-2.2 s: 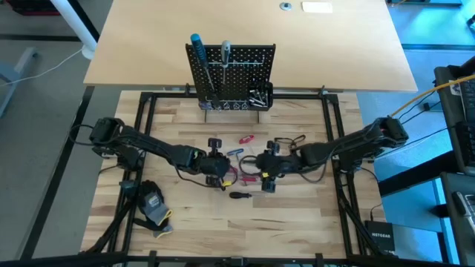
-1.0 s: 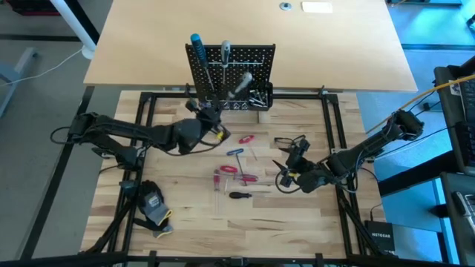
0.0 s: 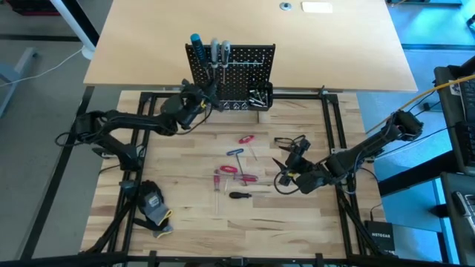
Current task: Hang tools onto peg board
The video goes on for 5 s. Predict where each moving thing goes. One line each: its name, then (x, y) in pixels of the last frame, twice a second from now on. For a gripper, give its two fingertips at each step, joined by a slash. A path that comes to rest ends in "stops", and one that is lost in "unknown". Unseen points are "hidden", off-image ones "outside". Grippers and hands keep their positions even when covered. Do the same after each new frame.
robot's left gripper: (218, 78)/(219, 79) (218, 75)/(219, 75) (217, 76)/(219, 76) (217, 76)/(222, 79) (214, 80)/(221, 85) (210, 93)/(216, 99) (212, 152)/(214, 160) (225, 173)/(224, 182) (223, 172)/(222, 180) (222, 174)/(221, 178) (222, 175)/(222, 175)
robot's right gripper: (273, 159)/(279, 148) (273, 160)/(278, 149) (273, 160)/(278, 149) (272, 160)/(278, 149) (272, 160)/(278, 149) (272, 161)/(278, 150) (267, 175)/(269, 162) stops

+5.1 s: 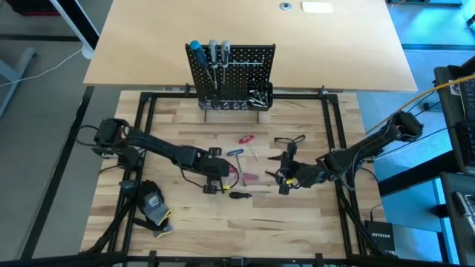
large red-handled screwdriver: (241, 177) (243, 145) (245, 114) (236, 132) (232, 144) (232, 146) (233, 148) (233, 150) (234, 149) (235, 140) (235, 125)
robot's left gripper: (223, 173)/(222, 174) (224, 150)/(224, 150) (232, 125)/(232, 125) (225, 140)/(225, 140) (224, 153)/(224, 153) (225, 154)/(225, 154) (225, 156)/(225, 156) (225, 156)/(225, 157) (225, 154)/(225, 157) (217, 145)/(218, 154) (200, 145)/(201, 152)
robot's right gripper: (265, 172)/(268, 159) (273, 166)/(276, 154) (272, 166)/(276, 154) (267, 168)/(269, 155) (253, 167)/(253, 152) (246, 160)/(246, 144) (240, 156)/(241, 139) (231, 156)/(232, 141) (231, 152)/(232, 143) (231, 141)/(233, 132) (229, 124)/(232, 117)

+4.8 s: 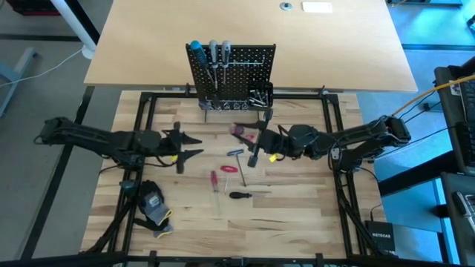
large red-handled screwdriver: (237, 130) (232, 119) (226, 108) (224, 100) (225, 99) (225, 99) (225, 100) (224, 101) (213, 105) stops
robot's right gripper: (231, 131)/(234, 123) (222, 119)/(226, 112) (217, 105)/(222, 100) (218, 97)/(224, 93) (221, 94)/(226, 90) (221, 96)/(226, 92) (221, 97)/(226, 93) (220, 99)/(226, 94) (218, 101)/(227, 94) (219, 110)/(226, 102) (227, 139)/(232, 128)

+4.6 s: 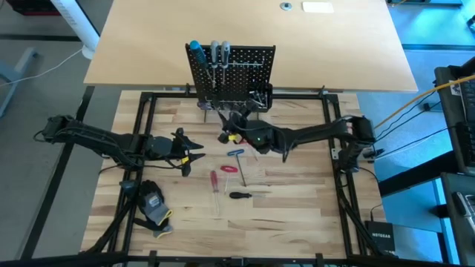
slim red-handled screwdriver: (215, 188) (215, 188) (215, 188) (215, 188) (215, 187) (215, 184) (217, 182) (219, 179) (220, 172) (219, 170) (222, 163)
robot's left gripper: (204, 148)/(205, 154) (204, 151)/(205, 158) (206, 166)/(208, 171) (207, 187)/(209, 191) (209, 180)/(212, 184) (207, 169)/(210, 173) (214, 174)/(217, 178) (216, 172)/(219, 176) (216, 171)/(218, 174) (216, 169)/(217, 172) (219, 160)/(220, 163)
robot's right gripper: (219, 113)/(226, 104) (230, 151)/(234, 140) (240, 182)/(240, 171) (242, 179)/(242, 169) (242, 179)/(243, 169) (243, 179)/(243, 169) (243, 178)/(244, 167) (244, 178)/(244, 167) (243, 176)/(244, 166) (244, 176)/(244, 166) (252, 173)/(252, 162)

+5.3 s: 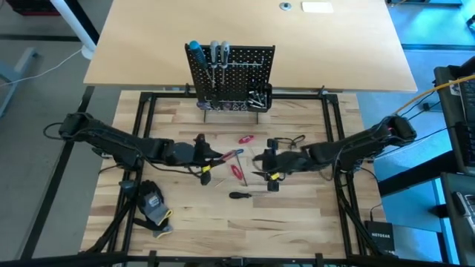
slim red-handled screwdriver: (223, 159) (229, 162) (234, 164) (235, 165) (235, 153) (235, 141) (235, 129) (235, 120) (236, 116) (236, 112) (237, 108)
robot's left gripper: (224, 158)/(225, 161) (232, 159)/(232, 163) (235, 163)/(235, 166) (234, 164)/(234, 168) (234, 163)/(234, 167) (209, 151)/(211, 160) (200, 148)/(203, 156) stops
robot's right gripper: (252, 171)/(253, 160) (249, 170)/(249, 158) (240, 168)/(240, 156) (234, 168)/(234, 161) (234, 165)/(235, 159) (236, 147)/(238, 142) (231, 130)/(235, 126) (232, 120)/(235, 116) (232, 115)/(236, 110) (233, 112)/(237, 108) (233, 110)/(237, 106)

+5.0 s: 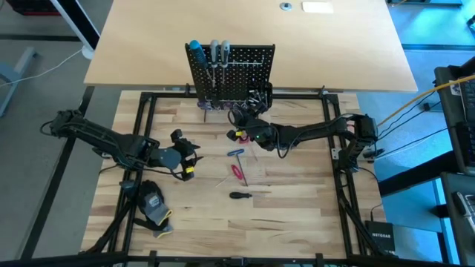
robot's left gripper: (200, 148)/(203, 156) (201, 148)/(204, 156) (201, 148)/(204, 156) (201, 148)/(204, 156) (201, 148)/(204, 156) (201, 148)/(204, 156) (202, 148)/(204, 156) (202, 148)/(204, 156) (202, 148)/(204, 156) (205, 152)/(207, 161) (218, 163)/(219, 172)
robot's right gripper: (233, 110)/(237, 106) (231, 109)/(235, 105) (233, 107)/(236, 103) (232, 106)/(235, 103) (232, 106)/(236, 102) (232, 106)/(236, 102) (231, 107)/(236, 102) (228, 111)/(236, 103) (226, 124)/(232, 114) (235, 165)/(236, 154) (245, 173)/(247, 162)

